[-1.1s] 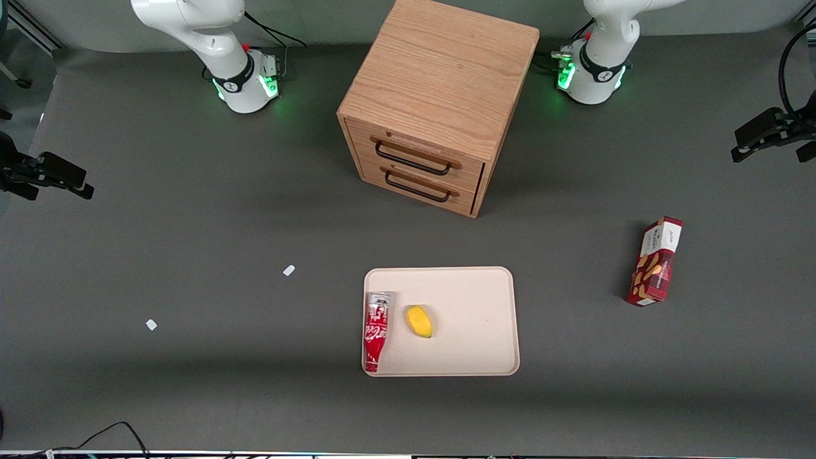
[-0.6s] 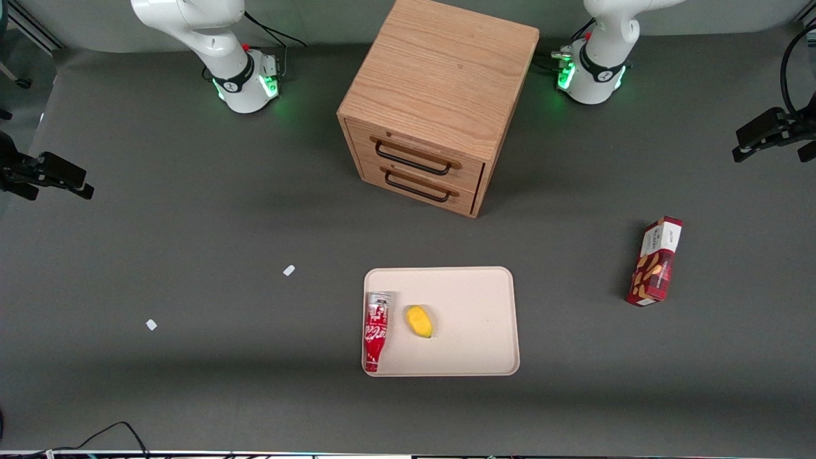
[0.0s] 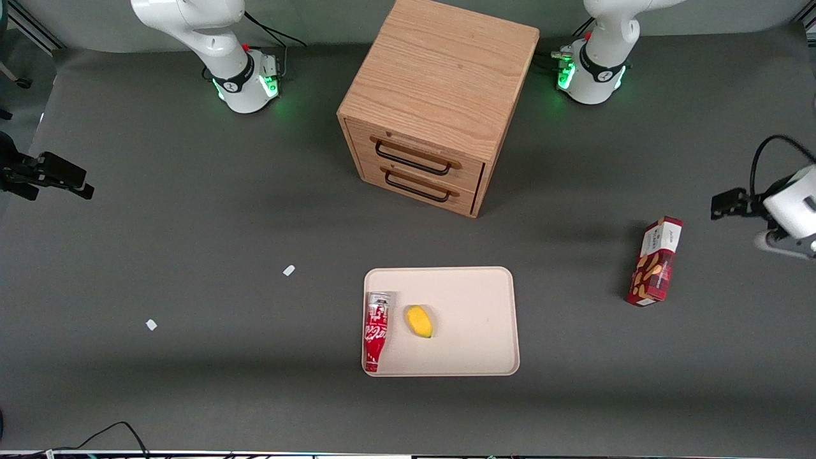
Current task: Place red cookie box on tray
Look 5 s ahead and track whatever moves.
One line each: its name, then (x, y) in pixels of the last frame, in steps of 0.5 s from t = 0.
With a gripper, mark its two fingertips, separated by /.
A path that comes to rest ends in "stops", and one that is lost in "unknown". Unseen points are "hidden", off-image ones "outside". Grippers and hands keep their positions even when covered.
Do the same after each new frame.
red cookie box: (654, 261) (654, 261) (654, 261) (655, 262) (667, 263) (687, 247) (658, 235) (572, 271) (520, 305) (507, 311) (506, 315)
gripper: (715, 214)/(767, 224) (667, 249)/(710, 261) (645, 257)/(681, 268) (652, 264)/(663, 267) (661, 266)/(667, 268) (692, 249)/(698, 251) (656, 234)/(663, 235) (564, 280)/(570, 280) (512, 307)/(517, 307) (504, 318)/(509, 318) (498, 319)/(513, 319)

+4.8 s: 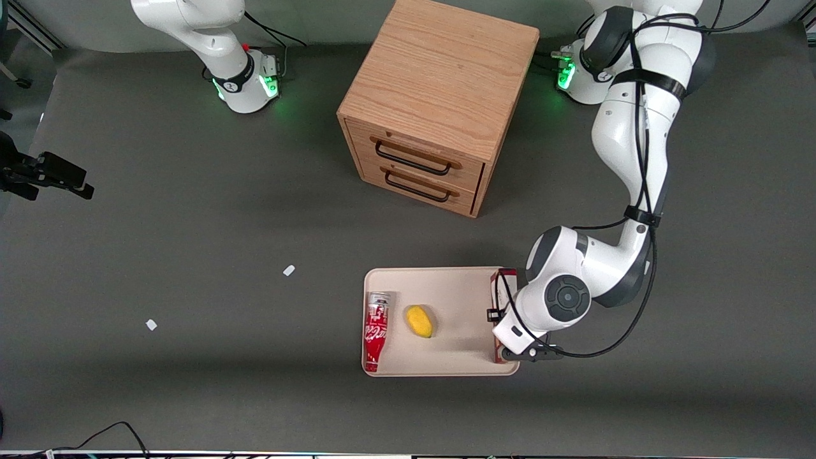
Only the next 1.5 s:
gripper: (503, 319)/(509, 319) (488, 319)/(521, 318) (499, 326)/(538, 322) (608, 287)/(652, 276)

